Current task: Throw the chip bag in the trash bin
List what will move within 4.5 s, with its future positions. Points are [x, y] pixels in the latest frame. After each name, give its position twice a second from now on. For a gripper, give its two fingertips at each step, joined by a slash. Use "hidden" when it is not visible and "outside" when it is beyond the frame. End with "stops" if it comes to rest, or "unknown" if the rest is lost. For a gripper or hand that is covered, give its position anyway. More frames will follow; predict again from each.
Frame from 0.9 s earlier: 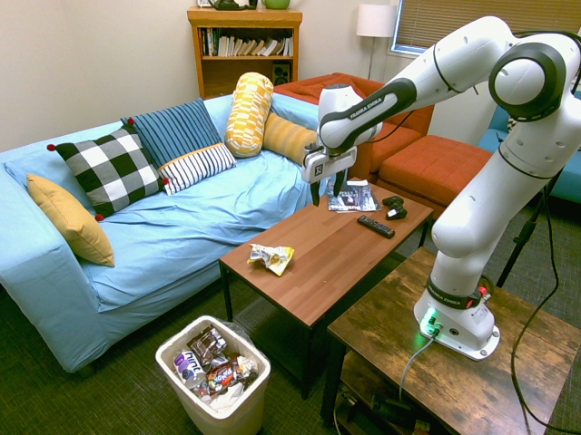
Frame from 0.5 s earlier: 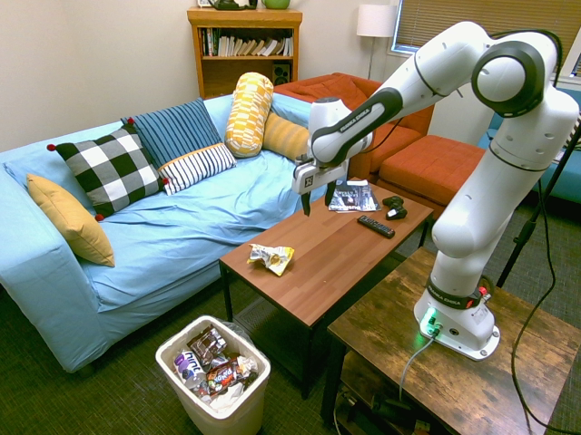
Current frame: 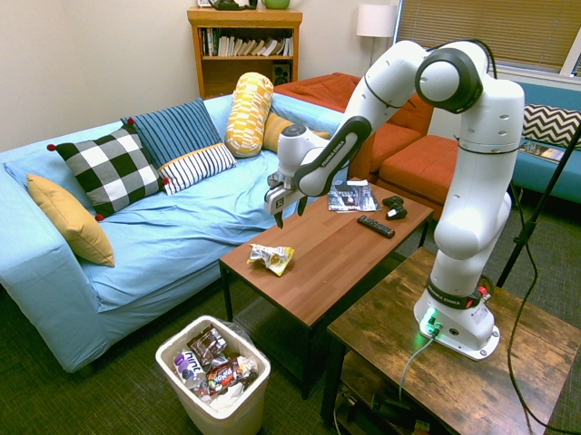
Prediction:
crumpled yellow and white chip bag: [272, 258] [272, 258] [273, 258] [274, 256] [273, 257] [266, 259] [259, 260] [238, 290] [227, 329] [226, 349]
robot gripper: [281, 228]/[300, 216] [267, 244]/[285, 230] [257, 257]/[274, 243] [257, 263]/[273, 250] [256, 262]/[269, 252] [251, 260]/[260, 252] [246, 257]/[251, 253] [223, 286]/[227, 282] [208, 329]/[213, 324] [202, 353]/[214, 338]

